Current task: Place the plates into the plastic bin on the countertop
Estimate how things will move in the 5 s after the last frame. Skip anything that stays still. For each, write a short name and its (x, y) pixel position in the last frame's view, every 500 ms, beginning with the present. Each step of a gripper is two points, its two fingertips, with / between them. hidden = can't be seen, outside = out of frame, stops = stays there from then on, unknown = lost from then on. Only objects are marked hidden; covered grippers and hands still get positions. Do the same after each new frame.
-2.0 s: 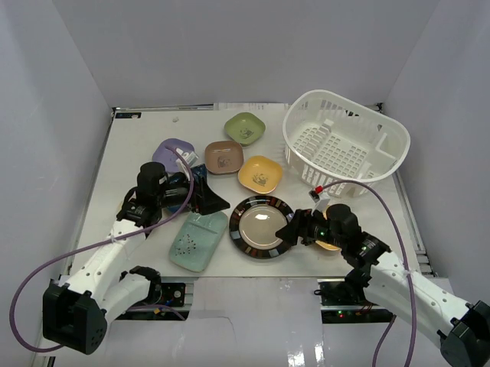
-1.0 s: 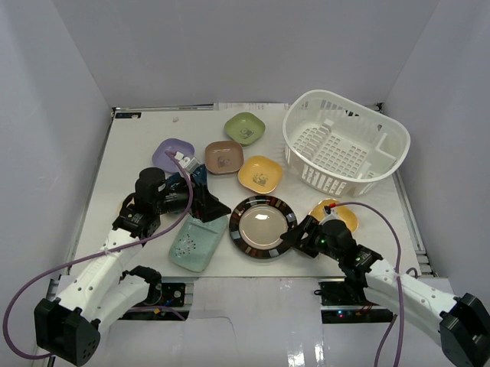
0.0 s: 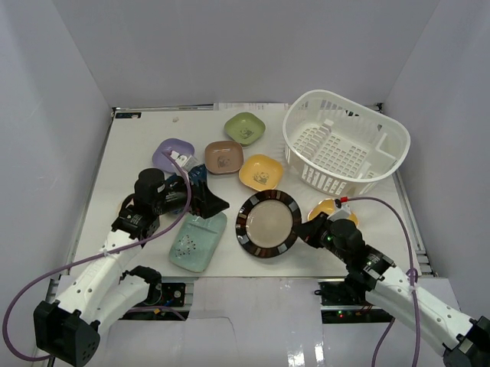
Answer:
round plate with dark striped rim: (269, 223) (263, 185) (320, 129) (345, 133) (338, 152) (337, 159) (336, 157) stops
pale teal rectangular plate: (198, 240) (198, 240) (198, 240) (198, 240) (198, 240) (198, 240) (198, 240) (198, 240) (198, 240) (212, 236) (270, 174)
robot's left gripper: (214, 196)/(228, 204) (199, 186)/(218, 191) (205, 190)/(223, 196) (210, 193)/(228, 201) (212, 195)/(230, 203) (212, 196)/(230, 202) (210, 194)/(228, 201) (201, 187)/(221, 193) (189, 180)/(211, 185) stops
robot's right gripper: (293, 227)/(293, 227) (292, 186)/(292, 186) (350, 128)/(350, 128) (373, 136)/(373, 136) (361, 155)/(363, 156) (356, 149)/(373, 164) (338, 135)/(361, 142) (247, 205)/(261, 201) (216, 228)/(229, 227) (230, 225)/(230, 225) (295, 153)/(295, 153)

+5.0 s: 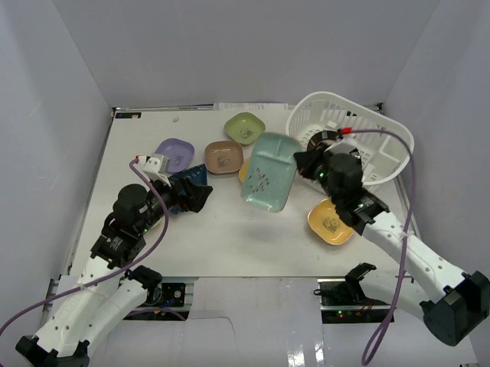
pale teal rectangular plate: (272, 172) (346, 133) (337, 149) (341, 159) (345, 161) hidden (345, 161) stops
dark blue leaf-shaped plate: (186, 190) (186, 190) (186, 190) (186, 190) (186, 190) (186, 190) (200, 182) (250, 153) (299, 124) (351, 138) (348, 149)
robot's left gripper: (190, 181)/(211, 187) (194, 184)/(215, 190) (196, 185)/(217, 192) (198, 185)/(219, 192) (196, 184)/(217, 190) (172, 175)/(196, 176) (171, 176)/(195, 177) (172, 177)/(196, 178) (173, 178)/(197, 179) (176, 178)/(199, 180) (178, 179)/(201, 180)
robot's right gripper: (296, 153)/(296, 153) (373, 124)/(373, 124) (359, 142)/(359, 142) (354, 135)/(366, 147) (322, 117)/(343, 124) (216, 188)/(229, 186) (199, 187)/(209, 189) (221, 206)/(222, 206) (288, 140)/(289, 140) (373, 145)/(374, 145) (360, 150)/(369, 157)

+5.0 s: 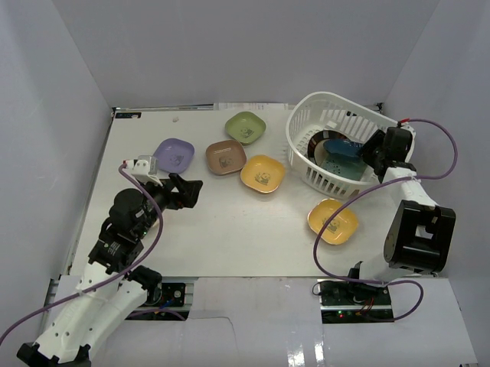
yellow square plate: (333, 222) (333, 222) (333, 222) (333, 222) (323, 194) (313, 149) (345, 148) (354, 154) stops
yellow square plate: (263, 174) (263, 174) (263, 174) (263, 174) (263, 174) (263, 174) (263, 174) (263, 174) (263, 174) (259, 181) (257, 185)
robot's left gripper: (178, 179)/(201, 180) (179, 179)/(202, 181) (182, 180)/(204, 182) (184, 181)/(207, 183) (185, 181)/(207, 184) (185, 181)/(207, 184) (186, 181)/(208, 185) (189, 183)/(211, 186) (187, 182)/(210, 185) (183, 183)/(206, 184) (181, 182)/(205, 184)
robot's right gripper: (359, 149)/(370, 158) (348, 129)/(371, 140) (293, 190)/(309, 189) (300, 224)/(320, 223) (300, 229)/(300, 229) (289, 137)/(289, 137) (333, 134)/(333, 134) (316, 140)/(329, 138) (243, 171)/(252, 161) (247, 188)/(252, 182) (248, 190)/(256, 181)

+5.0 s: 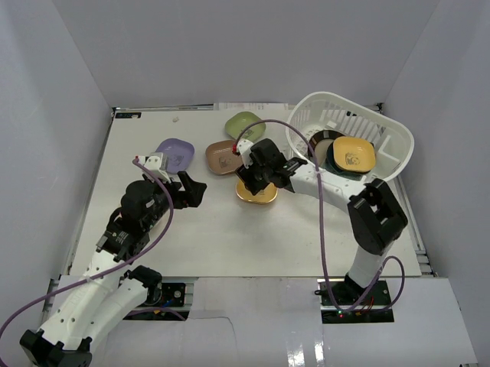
yellow square plate: (256, 186) (258, 186) (259, 184) (340, 123) (353, 146) (354, 152) stops
cream square plate: (139, 214) (139, 214) (139, 214) (139, 214) (139, 214) (139, 214) (141, 214) (157, 204) (228, 164) (333, 151) (356, 150)
robot's left gripper: (181, 182)/(204, 184) (177, 182)/(201, 182) (175, 181)/(199, 181) (177, 182)/(200, 183) (180, 183)/(203, 184) (165, 177)/(189, 176) (148, 168)/(172, 167) (151, 169)/(175, 169) (155, 170)/(179, 170) (184, 173)/(208, 173) (170, 173)/(191, 163)
robot's right gripper: (246, 188)/(255, 178) (243, 208)/(249, 199) (241, 193)/(241, 193) (319, 125)/(319, 125) (322, 142)/(339, 139) (224, 169)/(240, 161) (159, 211)/(174, 204) (165, 209)/(165, 209) (275, 134)/(275, 134) (379, 152)/(379, 152) (350, 135)/(369, 143)

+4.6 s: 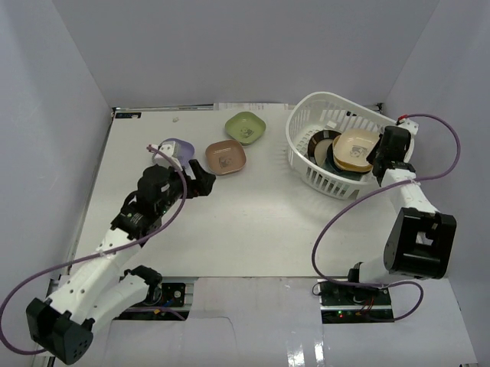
brown square plate: (226, 157) (226, 157) (227, 156) (227, 158) (243, 136) (325, 133) (355, 145) (355, 148) (355, 150) (355, 150) hidden
purple square plate: (173, 155) (173, 155) (173, 155) (173, 155) (176, 151) (231, 136) (291, 129) (348, 134) (352, 138) (355, 148) (355, 150)
robot's left gripper: (190, 176)/(213, 175) (164, 171)/(183, 158) (154, 176)/(167, 162) (155, 165)/(159, 159) (158, 168)/(158, 168) (216, 141)/(216, 141) (272, 129)/(272, 129) (329, 129)/(329, 129) (329, 136)/(329, 136) (322, 132)/(343, 131) (241, 103)/(266, 99)
robot's right gripper: (376, 155)/(377, 155) (313, 131)/(331, 133) (215, 170)/(226, 156) (213, 179)/(217, 172) (211, 163)/(211, 163) (335, 128)/(335, 128) (346, 117)/(369, 120) (370, 100)/(387, 103) (347, 126)/(361, 127) (337, 126)/(351, 128) (293, 123)/(306, 121)

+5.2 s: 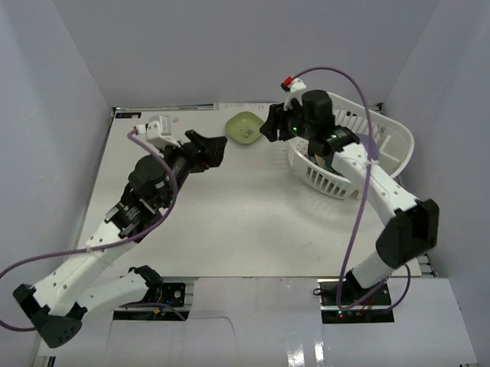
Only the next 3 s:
green square plate: (246, 128) (246, 128) (237, 120) (259, 88) (359, 126) (357, 148) (357, 148)
robot's left gripper: (202, 141)/(225, 137) (174, 198)/(198, 196) (173, 196)/(197, 194) (173, 195)/(197, 193) (184, 193)/(207, 193) (188, 194)/(211, 195) (184, 168)/(207, 171)
robot's right gripper: (260, 129)/(272, 125) (228, 143)/(240, 133) (230, 141)/(230, 141) (239, 103)/(239, 103) (338, 133)/(338, 133) (323, 144)/(347, 143) (326, 157)/(352, 152)

